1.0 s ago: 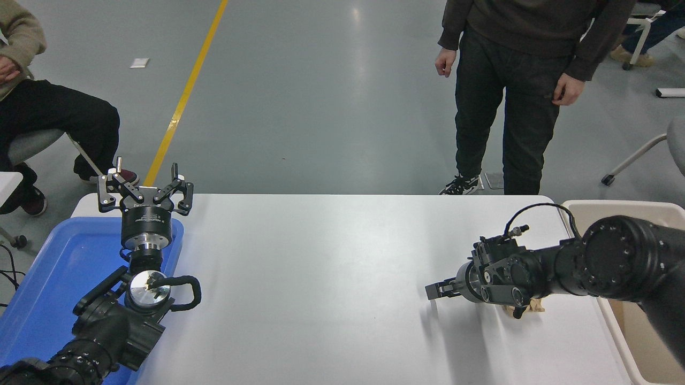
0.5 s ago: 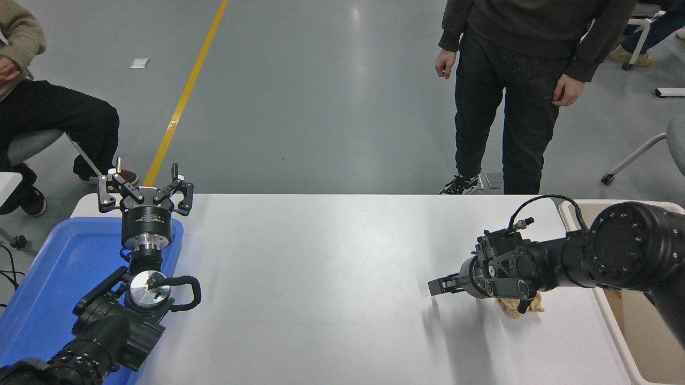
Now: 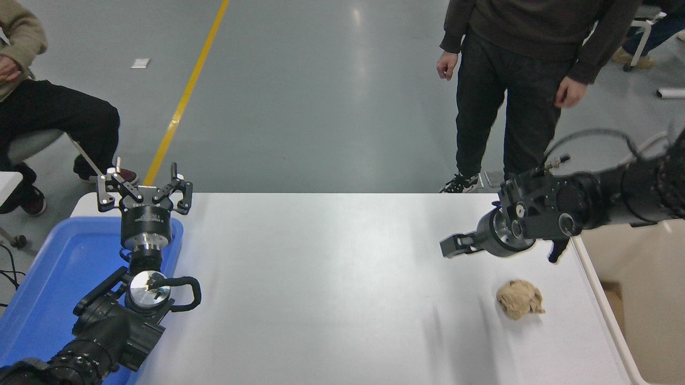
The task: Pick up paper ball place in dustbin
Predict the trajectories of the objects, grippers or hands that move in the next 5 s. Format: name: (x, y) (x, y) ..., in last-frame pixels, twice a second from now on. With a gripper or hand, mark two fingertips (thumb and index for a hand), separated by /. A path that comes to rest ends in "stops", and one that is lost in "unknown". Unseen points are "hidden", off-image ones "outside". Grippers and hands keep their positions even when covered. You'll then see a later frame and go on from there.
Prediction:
crumpled brown paper ball: (519, 297) (519, 297) (519, 297) (519, 297) (519, 297) (518, 298) (520, 289) (539, 235) (583, 161) (679, 148) hidden
standing person's left hand: (451, 77)/(445, 79) (451, 77)/(445, 79) (454, 78)/(449, 80) (461, 88)/(455, 90) (459, 86)/(454, 88) (453, 81)/(448, 83) stops
standing person's right hand: (557, 103)/(561, 108) (557, 102)/(562, 107) (560, 100)/(564, 105) (574, 91)/(577, 95) (574, 92)/(578, 96) (567, 94)/(571, 99) (564, 94)/(568, 99) (564, 94)/(568, 99) (564, 96)/(568, 102) (563, 98)/(567, 104) (569, 100)/(573, 105)
robot's right gripper: (450, 251)/(492, 245) (493, 191)/(545, 196) (528, 177)/(584, 182) (549, 233)/(601, 234) (516, 271)/(560, 275) (506, 283)/(547, 290) (515, 289)/(515, 289) (541, 225)/(541, 225) (583, 154)/(583, 154) (678, 140)/(678, 140) outside

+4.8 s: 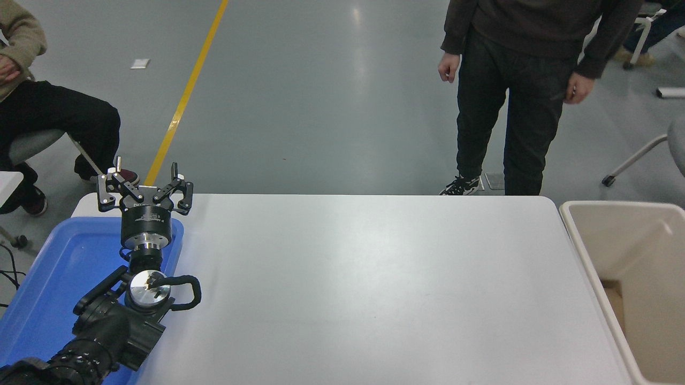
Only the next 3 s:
standing person's left hand: (452, 80)/(446, 82) (456, 83)/(451, 86) (453, 78)/(448, 80) (451, 74)/(446, 76) (457, 77)/(451, 79) (479, 102)/(471, 105) (551, 118)/(539, 122)
standing person's right hand: (566, 98)/(570, 104) (573, 102)/(577, 107) (568, 102)/(572, 108) (564, 104)/(569, 110) (571, 114)/(576, 119) (601, 142)/(608, 148) (627, 218)/(637, 228)
robot's right gripper: outside outside (676, 284)/outside (653, 282)/outside (669, 248)/outside (574, 193)/(622, 211) (486, 220)/(539, 218)

